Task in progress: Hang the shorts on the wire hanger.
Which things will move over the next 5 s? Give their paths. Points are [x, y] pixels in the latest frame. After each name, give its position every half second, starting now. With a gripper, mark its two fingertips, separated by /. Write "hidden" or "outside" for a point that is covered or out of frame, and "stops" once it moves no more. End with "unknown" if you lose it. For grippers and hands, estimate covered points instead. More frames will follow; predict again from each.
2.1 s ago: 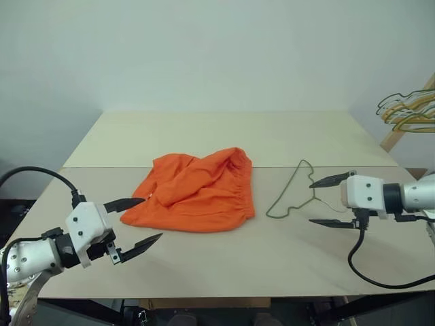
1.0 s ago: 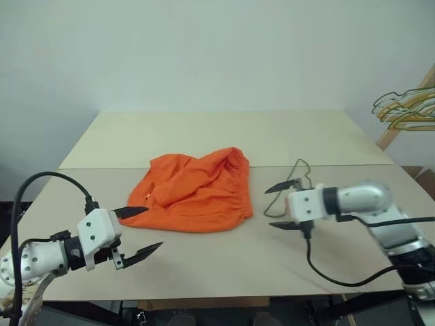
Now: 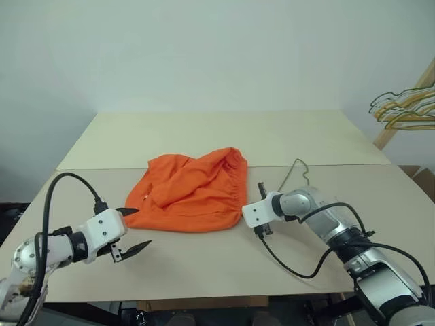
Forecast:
orange shorts: [192, 192] [191, 193] [189, 193] [189, 197] [191, 200] [191, 127] [185, 118] [192, 208] [195, 225] [194, 229] [193, 230]
green wire hanger: [294, 192] [293, 192] [291, 191] [290, 191] [291, 191] [293, 190] [286, 188] [292, 192] [293, 192] [293, 192] [297, 192]
left gripper: [139, 210]/[152, 240] [133, 204]/[140, 232] [130, 204]/[132, 226] [130, 225]/[131, 229] [132, 221]/[133, 225] [120, 95]/[123, 99] [104, 118]/[106, 123] [138, 264]/[137, 268] [136, 284]/[135, 302] [133, 253]/[133, 291] [137, 229]/[139, 272]
right gripper: [243, 211]/[244, 215] [242, 211]/[243, 215] [241, 211]/[243, 215] [242, 213]/[244, 217] [250, 201]/[251, 205] [259, 97]/[259, 101] [262, 113]/[262, 116] [254, 227]/[255, 230] [262, 241]/[270, 252] [268, 204]/[271, 228] [281, 184]/[280, 209]

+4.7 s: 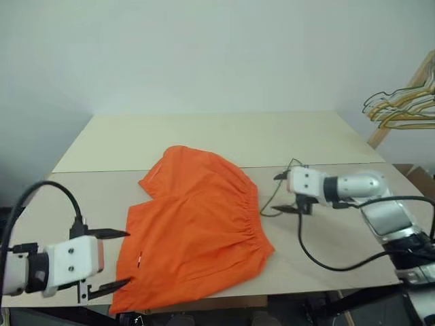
orange shorts: [193, 230] [194, 230] [194, 230] [189, 231] [187, 233] stops
green wire hanger: [293, 192] [300, 192] [308, 192] [301, 190] [299, 191] [297, 191] [278, 151] [238, 115] [216, 112] [201, 109] [182, 106]
left gripper: [130, 234]/[132, 278] [142, 226]/[144, 268] [153, 218]/[157, 258] [155, 218]/[159, 257] [159, 217]/[163, 257] [165, 205]/[172, 244] [179, 168]/[197, 191] [188, 132]/[211, 135] [199, 120]/[209, 118] [194, 114]/[197, 115] [170, 113]/[173, 115]
right gripper: [273, 179]/[270, 207] [286, 188]/[286, 211] [299, 197]/[302, 214] [291, 190]/[282, 196] [287, 193]/[282, 196] [286, 196]/[284, 199] [275, 168]/[272, 171] [244, 149]/[242, 151] [227, 152]/[225, 154] [234, 149]/[222, 164] [245, 163]/[237, 184]

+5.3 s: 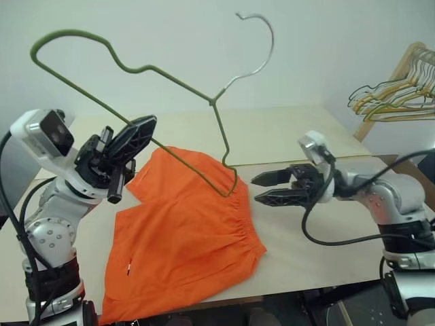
green wire hanger: [171, 106] [184, 111] [184, 114] [184, 116] [185, 119] [187, 120] [189, 122] [196, 117] [241, 123] [301, 209] [296, 214]
left gripper: [153, 116]/[156, 119] [167, 122]/[170, 125] [169, 124]/[172, 127] [171, 126]/[174, 129] [173, 128]/[175, 131] [175, 130]/[178, 133] [177, 132]/[180, 135] [179, 139]/[184, 146] [198, 180]/[208, 206] [195, 203]/[201, 239] [195, 207]/[202, 244]
right gripper: [251, 181]/[254, 198] [229, 185]/[231, 202] [227, 184]/[228, 200] [226, 183]/[226, 196] [226, 181]/[224, 192] [230, 187]/[228, 195] [229, 196]/[228, 201] [231, 198]/[229, 201] [260, 198]/[259, 201] [328, 260]/[327, 263] [325, 261]/[324, 264]

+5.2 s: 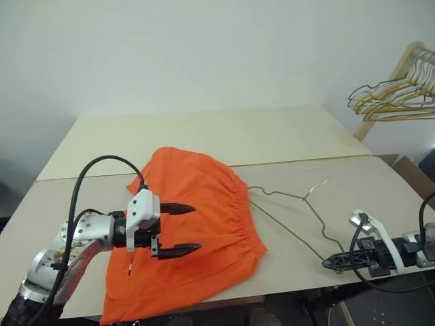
orange shorts: [184, 234] [184, 234] [185, 232] [190, 224] [189, 217] [182, 222] [177, 230] [175, 231] [173, 230] [169, 229] [168, 228]
green wire hanger: [294, 216] [278, 214] [261, 206] [253, 191] [245, 171] [232, 167] [219, 177] [217, 175] [213, 175] [205, 170] [204, 166]
left gripper: [196, 209]/[203, 246] [196, 210]/[203, 246] [197, 212]/[204, 248] [197, 212]/[205, 247] [194, 167]/[204, 201] [192, 135]/[194, 168] [197, 145]/[190, 175] [190, 162]/[189, 178] [183, 163]/[187, 173] [175, 156]/[179, 167] [173, 153]/[177, 164]
right gripper: [324, 261]/[322, 265] [308, 256]/[306, 259] [288, 243]/[287, 247] [275, 228]/[274, 231] [269, 211]/[268, 214] [263, 203]/[262, 205] [257, 204]/[256, 207] [256, 200]/[255, 202] [252, 199]/[251, 202] [290, 190]/[282, 201] [272, 199]/[266, 207]

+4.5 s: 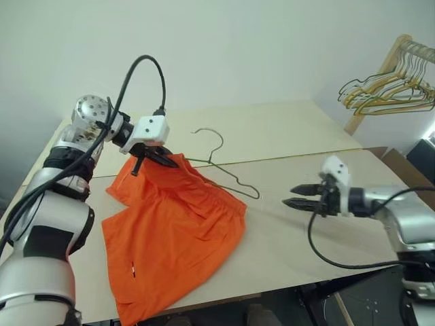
orange shorts: [169, 229] [168, 228] [167, 227] [174, 224] [190, 226] [203, 216] [215, 204] [217, 199] [219, 201] [229, 202] [232, 205]
green wire hanger: [205, 170] [204, 166] [203, 163] [200, 161] [203, 171] [207, 169] [210, 165] [217, 164] [221, 163] [228, 161] [232, 162]
left gripper: [175, 156]/[179, 167] [173, 153]/[177, 164] [171, 149]/[175, 160] [167, 147]/[172, 159] [168, 155]/[173, 166] [172, 155]/[176, 165] [177, 153]/[179, 162] [182, 154]/[186, 163] [186, 154]/[190, 164] [192, 152]/[196, 163] [192, 151]/[191, 173]
right gripper: [290, 190]/[282, 201] [272, 199]/[266, 207] [253, 207]/[250, 212] [246, 209]/[245, 211] [264, 205]/[263, 208] [266, 185]/[265, 188] [264, 161]/[264, 164] [255, 160]/[254, 168] [260, 160]/[255, 173] [262, 161]/[255, 173] [267, 164]/[259, 174]

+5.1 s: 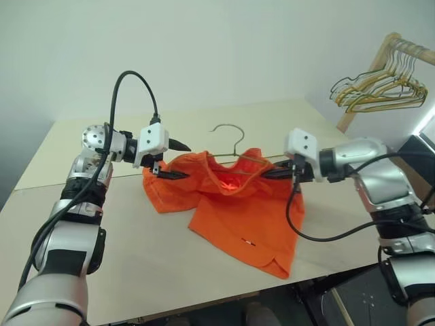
orange shorts: [232, 205] [266, 196] [323, 189] [380, 183] [397, 186] [401, 194] [402, 196] [401, 194] [403, 199] [417, 220] [426, 239]
green wire hanger: [232, 162] [273, 141] hidden hidden hidden hidden hidden hidden hidden hidden hidden
left gripper: [192, 150]/[190, 176] [188, 113]/[196, 145] [204, 107]/[218, 137] [220, 100]/[239, 129] [224, 107]/[245, 135] [226, 110]/[246, 140] [226, 112]/[247, 143] [227, 113]/[248, 144] [206, 120]/[227, 149] [175, 138]/[198, 163] [163, 152]/[187, 175]
right gripper: [268, 165]/[260, 175] [303, 161]/[299, 167] outside outside outside outside outside outside [343, 95]/[319, 112] [313, 124]/[293, 142] [285, 156]/[268, 175]

